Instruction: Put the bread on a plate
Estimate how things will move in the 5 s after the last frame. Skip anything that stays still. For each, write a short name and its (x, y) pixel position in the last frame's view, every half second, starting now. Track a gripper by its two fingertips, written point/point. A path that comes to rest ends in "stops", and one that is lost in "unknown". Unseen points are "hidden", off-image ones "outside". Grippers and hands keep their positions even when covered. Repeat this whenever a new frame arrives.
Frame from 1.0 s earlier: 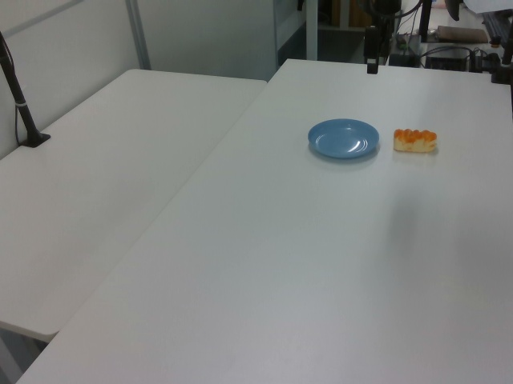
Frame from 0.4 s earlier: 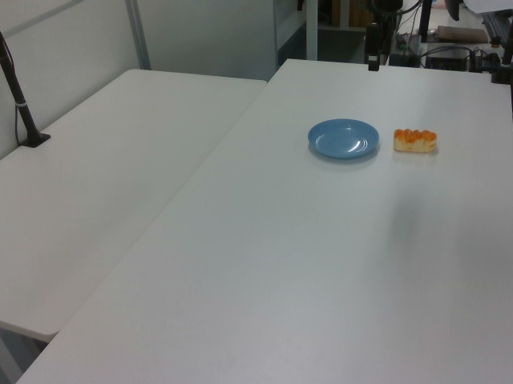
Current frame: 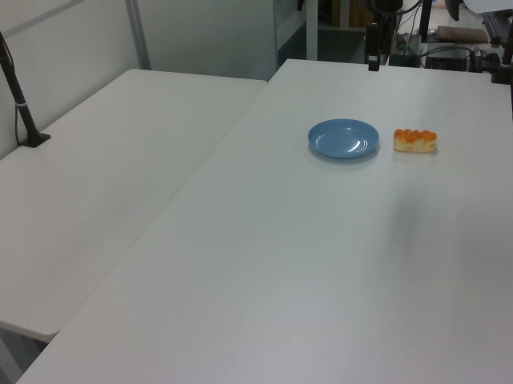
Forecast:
golden bread roll: (415, 141) (415, 141) (415, 141) (415, 141) (413, 141) (413, 140) (413, 140) (413, 138) (393, 113) (367, 111) (353, 122)
gripper: (385, 54)/(374, 70) (390, 51)/(379, 66) (417, 79)/(413, 95) (426, 118)/(423, 136) (426, 126)/(422, 145) (422, 125)/(420, 142) (414, 128)/(412, 143) (412, 138)/(411, 146) (398, 110)/(395, 117) (359, 117)/(354, 124) (351, 125)/(346, 133)

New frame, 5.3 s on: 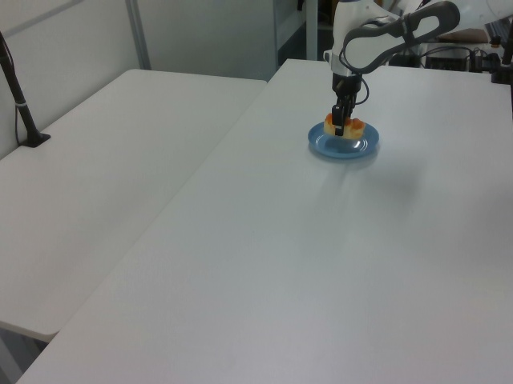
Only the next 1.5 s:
gripper: (347, 126)/(341, 135) (346, 126)/(339, 137) (343, 106)/(333, 121) (357, 67)/(348, 83)

